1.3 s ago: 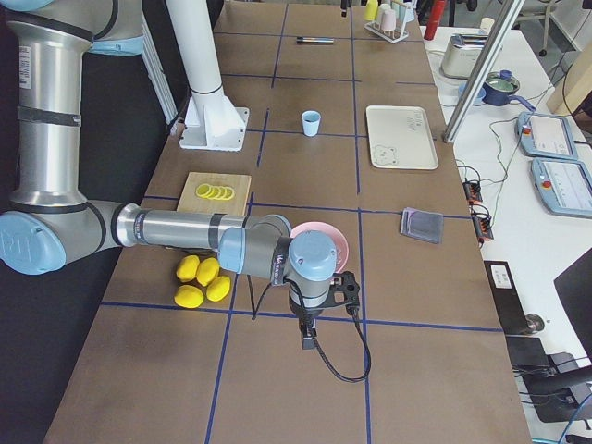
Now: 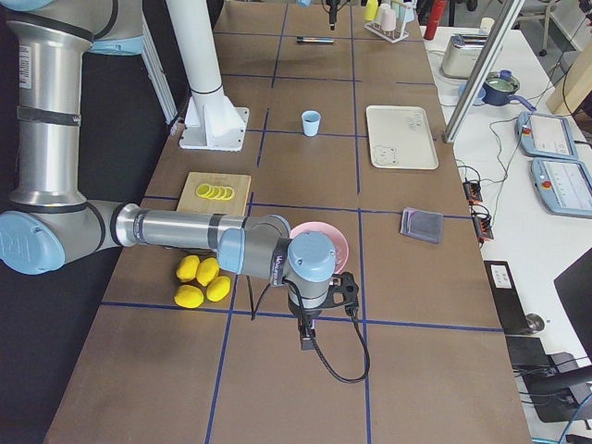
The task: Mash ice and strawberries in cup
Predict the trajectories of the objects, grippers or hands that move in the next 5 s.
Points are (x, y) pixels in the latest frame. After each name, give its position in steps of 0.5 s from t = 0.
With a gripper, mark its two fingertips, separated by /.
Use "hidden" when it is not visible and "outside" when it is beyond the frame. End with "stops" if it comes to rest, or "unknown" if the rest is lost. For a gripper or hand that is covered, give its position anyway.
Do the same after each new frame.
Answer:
steel muddler with black tip: (315, 40) (316, 40) (316, 40) (316, 40) (333, 39) (341, 47) (341, 63) (327, 73) (320, 81) (316, 90) (312, 98)
robot's left gripper: (333, 26)/(330, 33) (328, 35)/(326, 43) (327, 39)/(324, 46) (327, 43)/(326, 46) (340, 42)/(338, 44) (361, 47)/(357, 49) (352, 62)/(345, 63) (329, 64)/(322, 65) (320, 66)/(312, 67) (320, 78)/(313, 79) (314, 86)/(307, 87)

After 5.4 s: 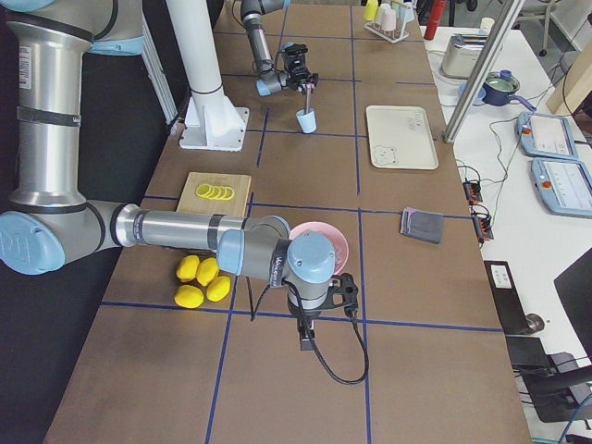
steel muddler with black tip: (308, 105) (314, 96) (320, 86) (322, 77) (324, 68) (326, 59) (328, 46) (329, 32) (327, 24) (323, 28) (323, 36)
robot's left gripper: (311, 93)/(304, 95) (313, 90)/(306, 91) (326, 74)/(319, 75) (333, 66)/(327, 67) (339, 66)/(334, 68) (341, 62)/(337, 66) (347, 51)/(344, 55) (347, 33)/(346, 38) (337, 25)/(337, 29) (334, 31)/(334, 34) (336, 35)/(336, 38)

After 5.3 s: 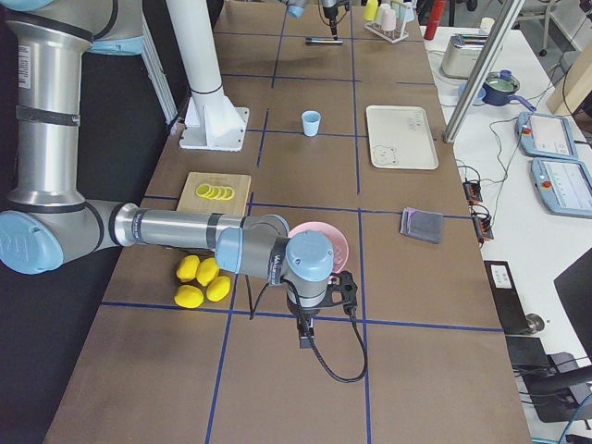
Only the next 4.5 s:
robot's left gripper: (334, 36)/(335, 42) (332, 34)/(330, 43) (337, 9)/(333, 18) outside/(333, 2) outside/(329, 2) outside/(328, 2) stops

